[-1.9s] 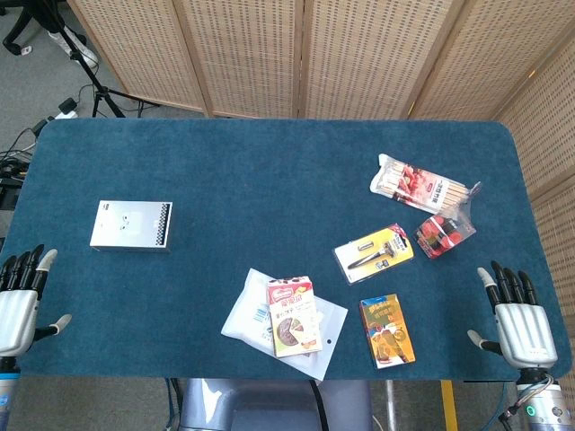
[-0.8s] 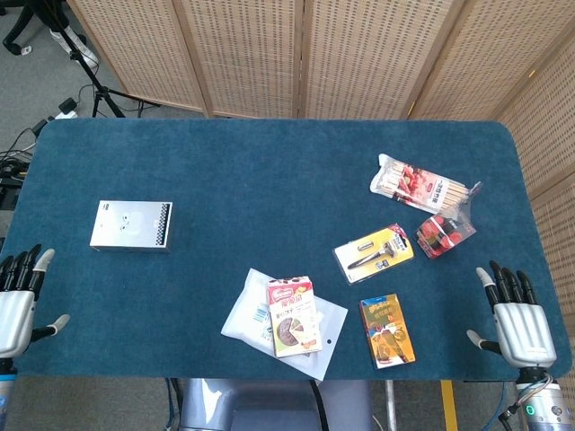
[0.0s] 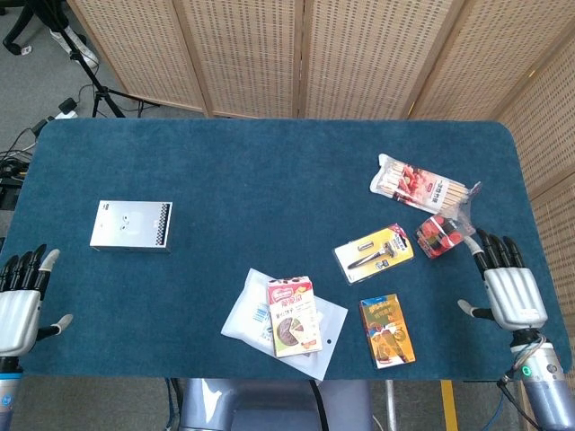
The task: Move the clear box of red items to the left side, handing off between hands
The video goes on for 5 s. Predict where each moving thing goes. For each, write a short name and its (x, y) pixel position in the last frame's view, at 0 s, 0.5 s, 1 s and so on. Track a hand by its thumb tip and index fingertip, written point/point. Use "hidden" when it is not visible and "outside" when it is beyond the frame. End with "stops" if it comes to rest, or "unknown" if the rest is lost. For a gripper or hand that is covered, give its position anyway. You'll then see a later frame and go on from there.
clear box of red items: (445, 233) (445, 233) (445, 233) (445, 233) (442, 231) (442, 231) (437, 228) (420, 219) (382, 212) (332, 210) (300, 210)
right robot hand: (459, 302)/(465, 237) (443, 272)/(440, 209) (445, 256)/(442, 198) (449, 253)/(449, 196) (447, 248)/(449, 196) (443, 248)/(447, 202) (437, 246)/(440, 202) (421, 239)/(420, 194) (387, 233)/(378, 186) (340, 229)/(326, 180) (307, 228)/(293, 180)

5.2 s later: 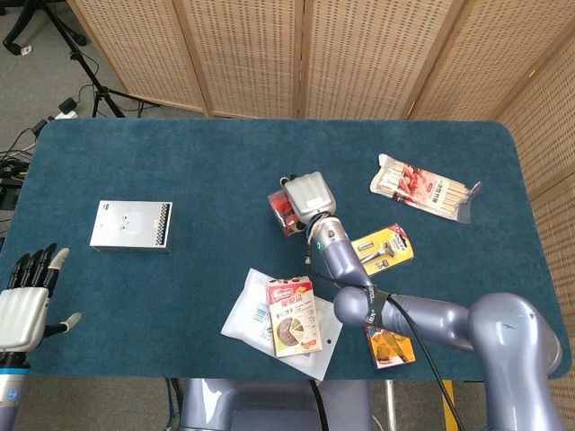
clear box of red items: (288, 211) (294, 206) (300, 209) (305, 222) stops
left robot hand: (80, 314)/(67, 249) (79, 314)/(66, 249) (75, 312)/(61, 247) (77, 313)/(64, 248) (76, 313)/(63, 248) (82, 317)/(70, 251) (90, 321)/(81, 256) (102, 324)/(98, 260) (120, 311)/(119, 247) (165, 261)/(174, 192) (235, 246)/(253, 180)
right robot hand: (295, 228)/(282, 181) (291, 221)/(289, 175) (296, 224)/(297, 178) (303, 235)/(303, 191) (307, 233)/(314, 186) (317, 234)/(334, 175) (394, 253)/(397, 186) (452, 284)/(458, 221) (474, 301)/(486, 241) (481, 297)/(500, 236) (496, 291)/(525, 230)

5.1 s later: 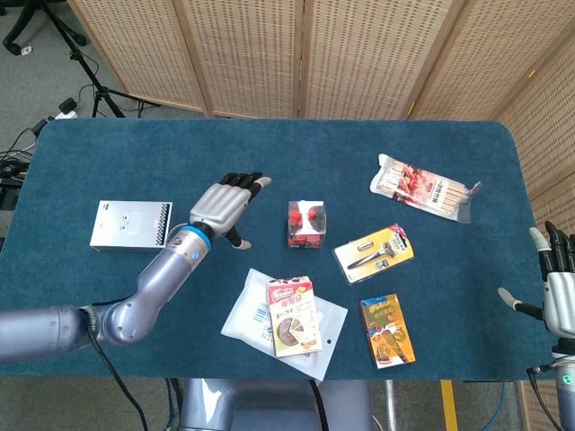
clear box of red items: (306, 224) (306, 224) (306, 224) (306, 224) (302, 221) (284, 206) (240, 186) (182, 170) (143, 162) (129, 171) (127, 173)
left robot hand: (250, 245)/(270, 180) (288, 247)/(308, 186) (305, 247)/(323, 188) (306, 250)/(324, 195) (298, 244)/(314, 194) (280, 228)/(295, 178) (233, 210)/(249, 159) (171, 194)/(189, 143) (130, 185)/(147, 135) (117, 191)/(134, 143) (111, 193)/(130, 144)
right robot hand: (500, 289)/(531, 229) (514, 286)/(554, 225) (523, 286)/(569, 225) (525, 286)/(571, 225) (524, 287)/(571, 226) (524, 288)/(570, 226) (522, 289)/(566, 227) (517, 289)/(557, 228) (511, 290)/(547, 229) (508, 290)/(543, 230) (507, 289)/(541, 229)

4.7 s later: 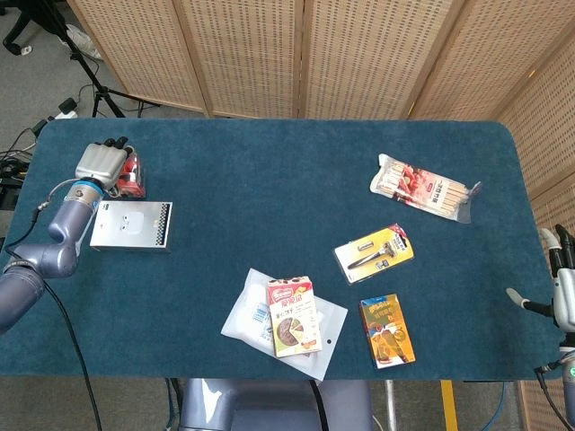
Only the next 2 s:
left robot hand: (114, 195)/(132, 148) (110, 191)/(129, 142) (112, 189)/(131, 134) (144, 182)/(148, 119) (103, 257)/(97, 198)
right robot hand: (508, 289)/(542, 230) (507, 289)/(541, 229) (505, 289)/(540, 229) (500, 290)/(533, 230) (498, 295)/(527, 233)

